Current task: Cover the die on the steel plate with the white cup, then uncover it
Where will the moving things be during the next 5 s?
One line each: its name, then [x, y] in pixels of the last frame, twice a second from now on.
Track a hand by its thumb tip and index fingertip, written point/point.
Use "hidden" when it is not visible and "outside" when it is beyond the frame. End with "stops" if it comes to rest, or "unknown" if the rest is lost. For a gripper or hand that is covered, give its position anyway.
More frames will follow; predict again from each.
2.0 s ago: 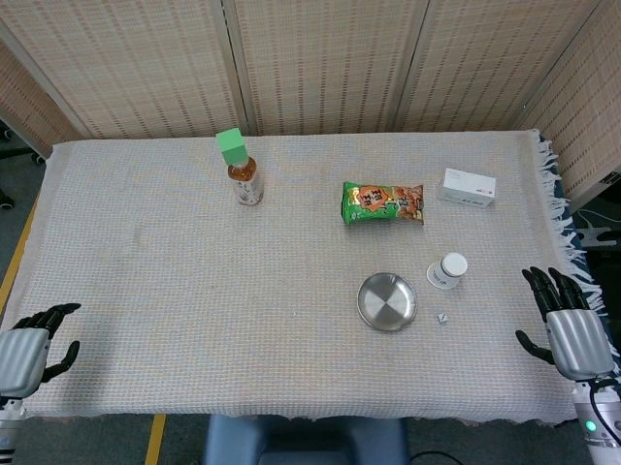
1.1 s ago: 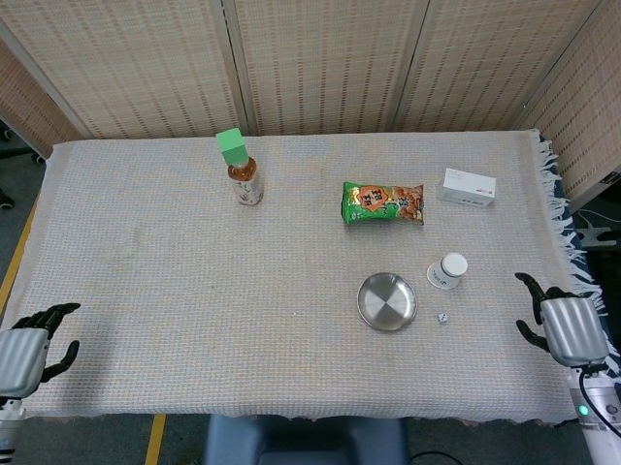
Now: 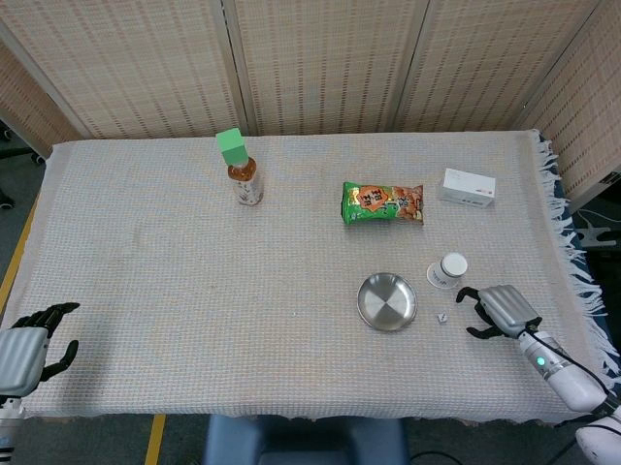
small white die: [442, 318] [442, 318] [442, 318] [442, 318] [442, 318] [442, 318] [442, 318] [442, 318] [429, 321] [403, 311] [384, 301]
right robot hand: [468, 329]/[457, 301] [460, 333]/[451, 311] [455, 331]/[451, 315] [451, 327]/[447, 315] [448, 325]/[441, 311] [446, 325]/[440, 310] [444, 325]/[440, 313] [442, 323]/[441, 314] [431, 326]/[427, 316] [406, 317]/[401, 306] [398, 317]/[383, 283]

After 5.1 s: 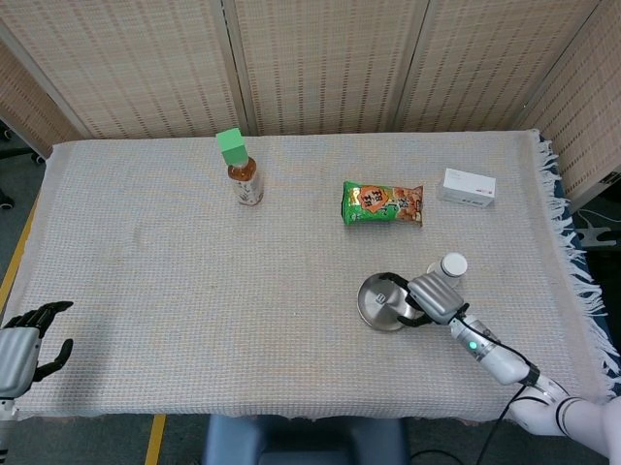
white paper cup: [447, 271] [447, 271] [447, 271] [447, 271] [447, 270] [435, 270] [406, 291] [400, 293] [399, 290] [396, 289] [398, 284]
right robot hand: [399, 318]/[380, 277] [422, 286]/[408, 248] [438, 281]/[427, 233] [439, 278]/[431, 237] [434, 275]/[429, 248] [422, 273]/[423, 261] [396, 294]/[397, 280] [388, 294]/[389, 281] [381, 287]/[382, 276] stops

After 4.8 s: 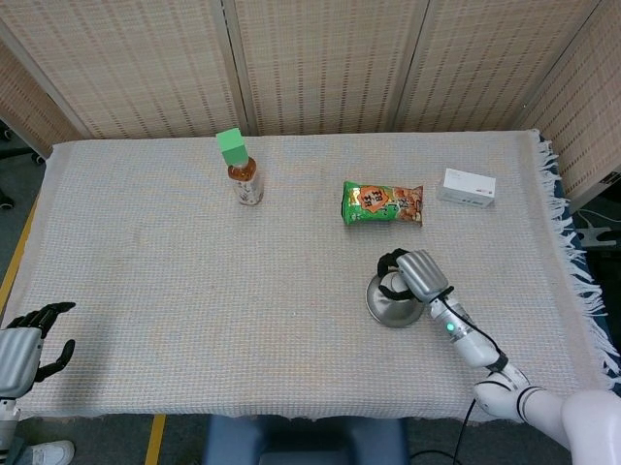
right robot hand: [379, 287]/[380, 276] [383, 287]/[383, 276] [374, 297]/[375, 286] [384, 291]/[385, 280] [386, 289]/[388, 279] [378, 292]/[381, 284] [377, 292]/[379, 283] [376, 294]/[379, 285] [379, 291]/[381, 282] [374, 299]/[376, 289] [382, 290]/[384, 281]

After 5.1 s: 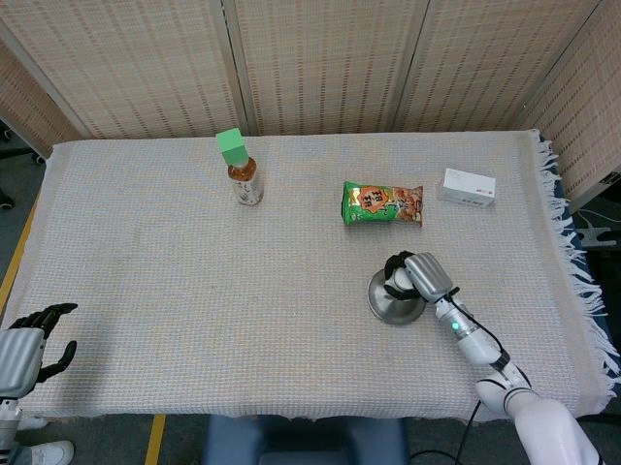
white paper cup: [401, 282] [396, 286] [387, 297] [396, 287] [391, 289] [392, 286] [387, 288] [396, 285] [459, 272] [465, 281] [452, 279]
right robot hand: [384, 287]/[387, 278] [379, 290]/[381, 282] [370, 306]/[373, 297] [379, 294]/[381, 285] [373, 298]/[375, 289] [375, 293]/[377, 284] [370, 295]/[372, 287] [378, 291]/[380, 282] [441, 274]/[447, 265] [449, 283]/[447, 255] [450, 294]/[446, 247]

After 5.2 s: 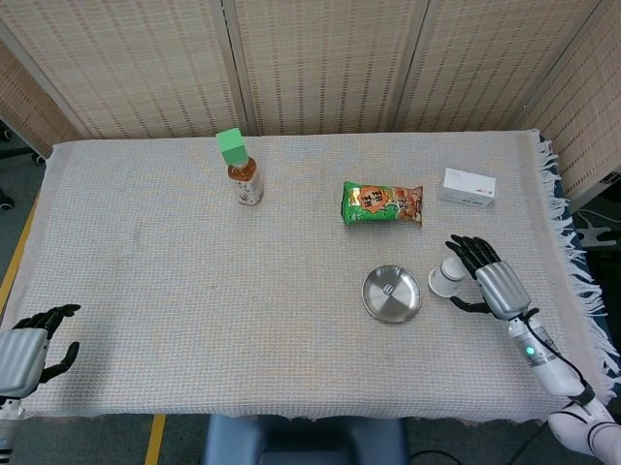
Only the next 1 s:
right robot hand: [451, 298]/[446, 243] [459, 306]/[450, 246] [460, 303]/[459, 243]

